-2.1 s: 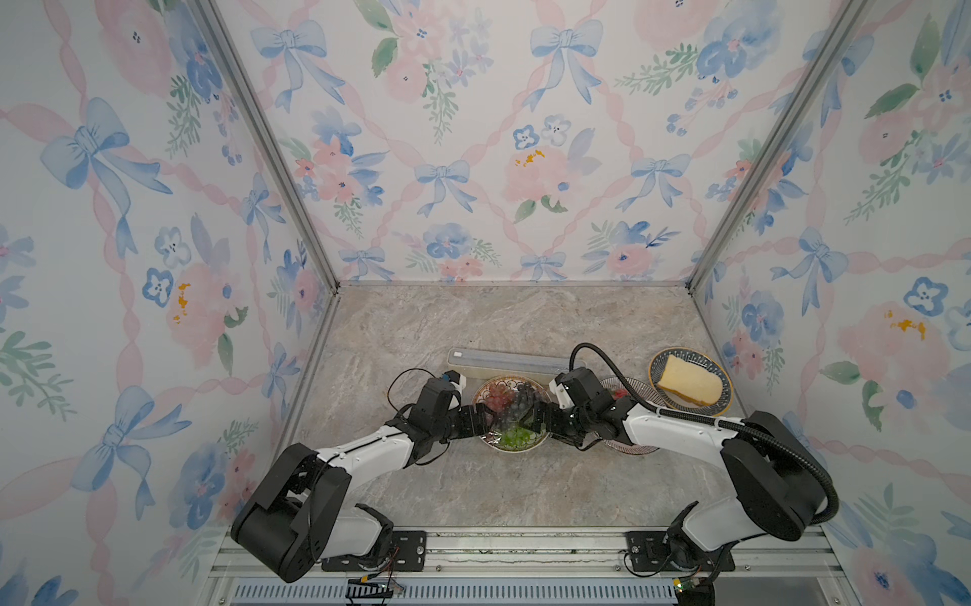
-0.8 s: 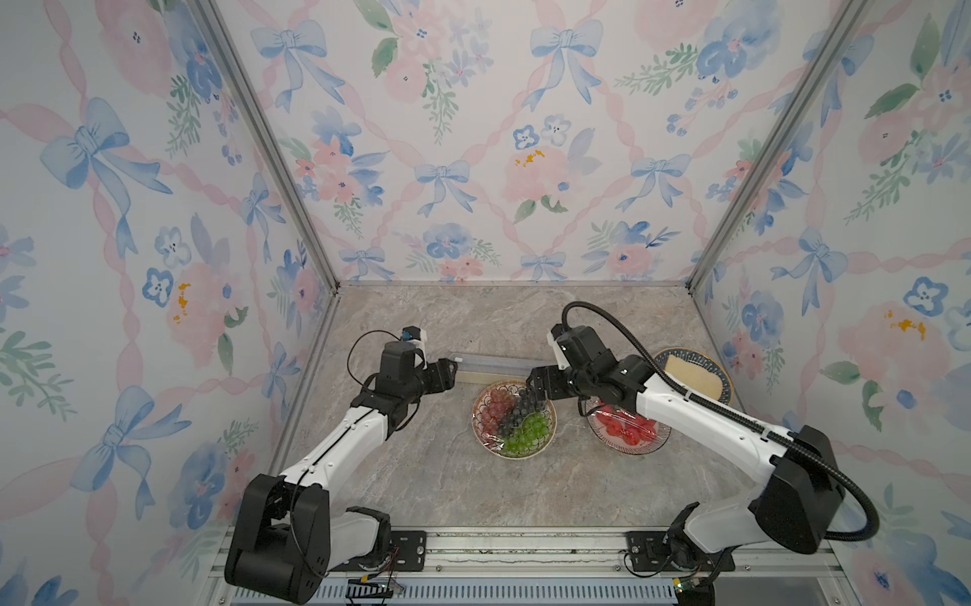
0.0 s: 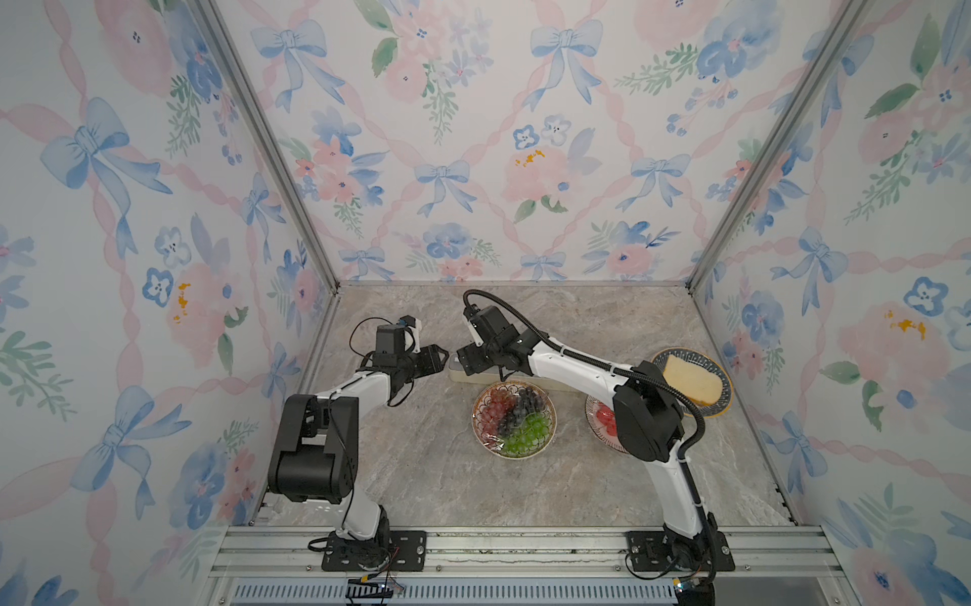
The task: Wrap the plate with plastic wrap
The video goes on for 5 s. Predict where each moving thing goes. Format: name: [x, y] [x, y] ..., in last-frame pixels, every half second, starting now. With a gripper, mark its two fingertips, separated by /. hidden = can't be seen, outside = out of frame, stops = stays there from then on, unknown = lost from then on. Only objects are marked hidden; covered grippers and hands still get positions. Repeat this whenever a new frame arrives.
robot's right gripper: [459, 359]/[487, 345] [450, 356]/[477, 343] [454, 357]/[480, 344] [467, 359]/[494, 346] [484, 362]/[512, 350] [483, 356]/[513, 345] [489, 354]/[516, 343] stops

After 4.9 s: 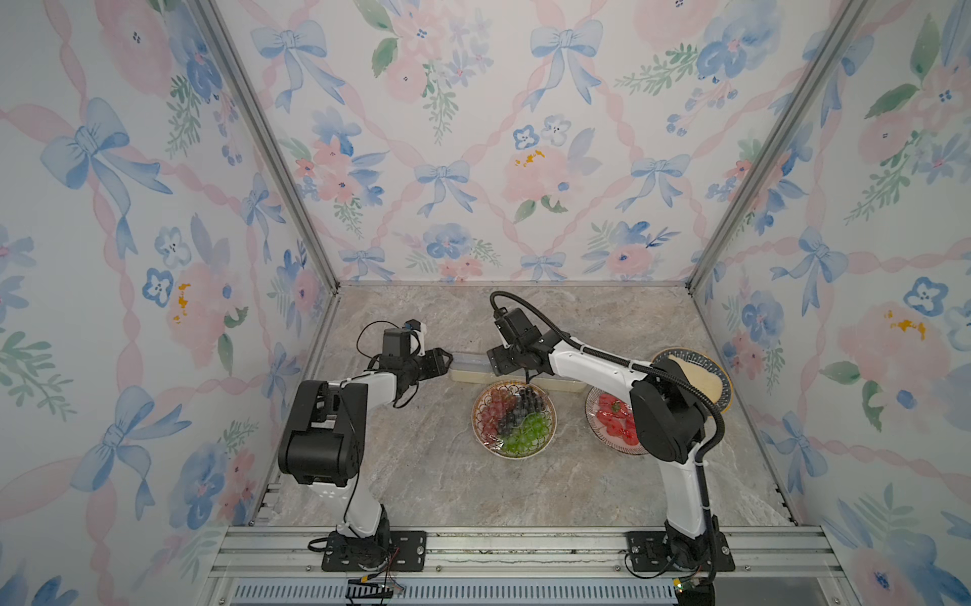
plastic wrap dispenser box: [517, 371] [517, 371] [517, 371] [517, 371] [517, 371] [517, 371] [519, 365] [520, 358] [522, 350] stops
robot's left gripper: [436, 363]/[452, 359] [436, 363]/[452, 359] [436, 363]/[451, 358] [436, 363]/[451, 358] [427, 350]/[448, 344] [454, 389]/[472, 382] [466, 357]/[482, 350] [459, 366]/[474, 361] [481, 395]/[492, 392] [484, 385]/[485, 384] [473, 394]/[475, 393]
robot's right gripper: [490, 359]/[517, 348] [505, 361]/[532, 349] [535, 363]/[563, 353] [574, 364]/[604, 356] [572, 360]/[609, 355] [537, 397]/[568, 401] [537, 364]/[565, 371] [543, 356]/[573, 357] [528, 381]/[557, 379] [528, 385]/[558, 384] [521, 384]/[550, 381]

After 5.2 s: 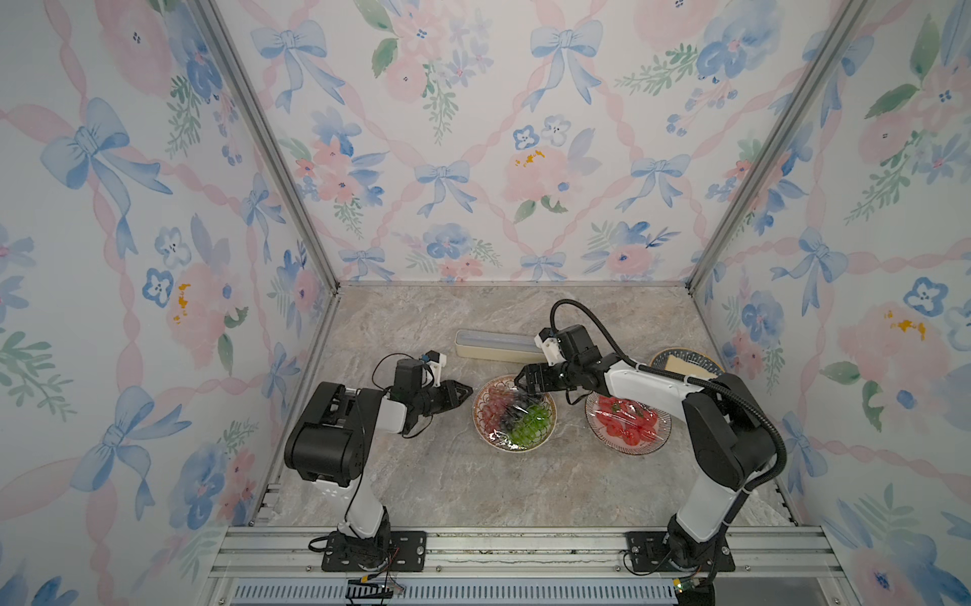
robot's left gripper: [466, 394]/[472, 391] [460, 372]/[476, 370] [479, 380]/[497, 380] [486, 398]/[501, 397] [469, 394]/[485, 392] [476, 406]/[488, 405] [472, 408]/[487, 407] [477, 412]/[493, 411] [473, 405]/[491, 403] stops
robot's right gripper: [516, 382]/[544, 379] [512, 396]/[538, 397] [511, 397]/[536, 399] [512, 398]/[537, 401] [515, 394]/[541, 397] [516, 393]/[542, 396] [518, 396]/[544, 399] [514, 401]/[540, 406] [530, 401]/[559, 406] [530, 432]/[560, 442] [522, 433]/[552, 444]

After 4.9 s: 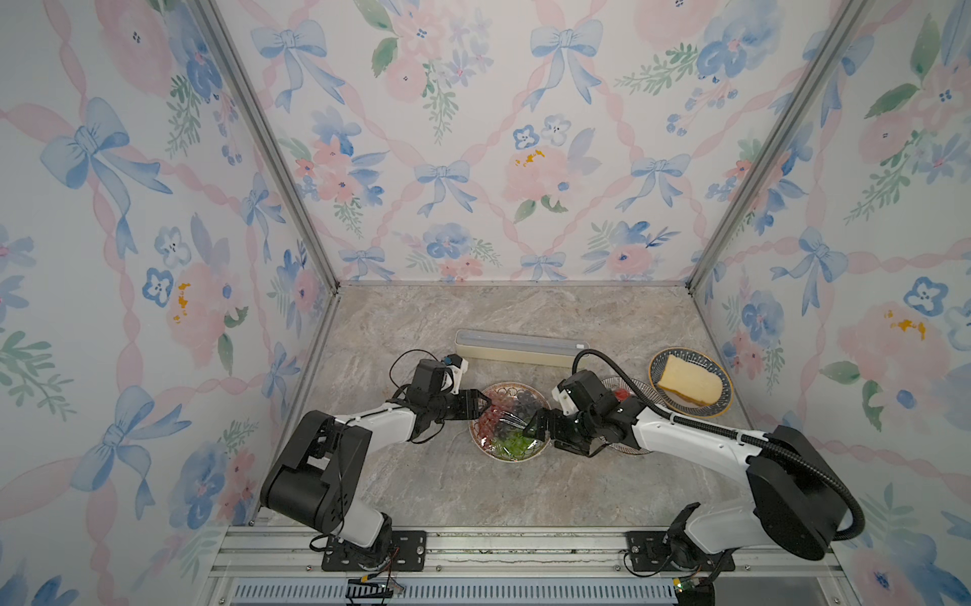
robot's left gripper: [473, 405]/[491, 403] [477, 405]/[494, 405] [477, 405]/[494, 405] [477, 405]/[494, 405] [477, 405]/[494, 405] [477, 405]/[494, 405] [477, 404]/[495, 404] [470, 398]/[488, 396] [453, 402]/[473, 399] [468, 433]/[488, 429] [460, 408]/[481, 403]
robot's right gripper: [524, 435]/[554, 446] [513, 431]/[542, 443] [517, 426]/[546, 440] [526, 432]/[556, 445] [522, 430]/[552, 443] [517, 429]/[546, 442] [512, 424]/[540, 440] [515, 421]/[542, 438] [531, 393]/[560, 401] [509, 405]/[537, 413] [510, 411]/[539, 419]

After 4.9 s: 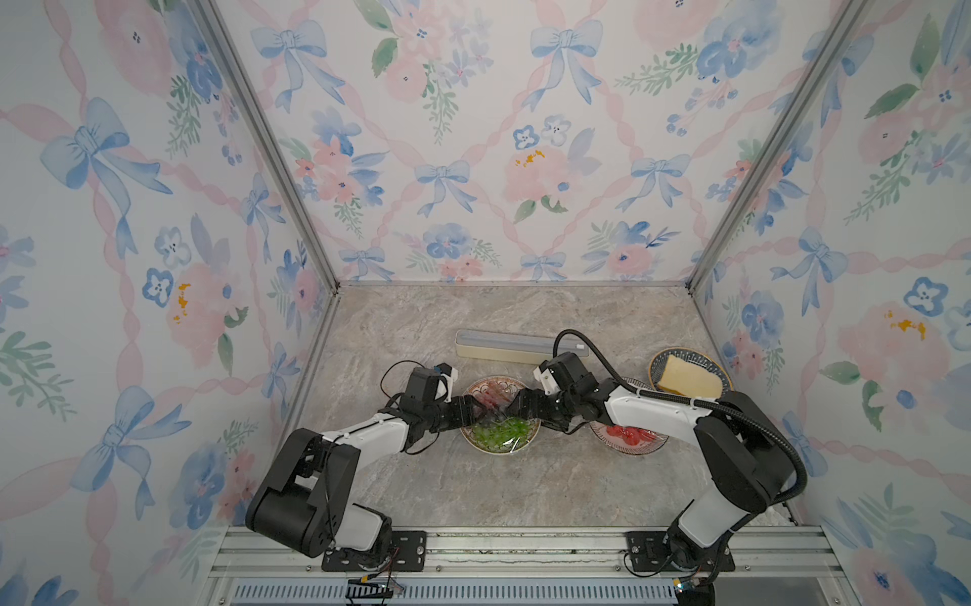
robot's left gripper: [465, 415]/[485, 410] [453, 407]/[474, 402] [462, 420]/[481, 415] [461, 420]/[480, 415] [462, 421]/[482, 416] [457, 418]/[480, 413] [402, 368]/[436, 360] [369, 367]/[407, 354] [374, 368]/[413, 362] stops
robot's right gripper: [507, 413]/[535, 422] [520, 397]/[549, 403] [497, 390]/[521, 402] [507, 385]/[532, 395] [498, 379]/[521, 391] [497, 379]/[521, 388] [575, 346]/[607, 349] [659, 385]/[697, 400] [634, 380]/[670, 386] [638, 370]/[675, 376] [639, 370]/[675, 375]

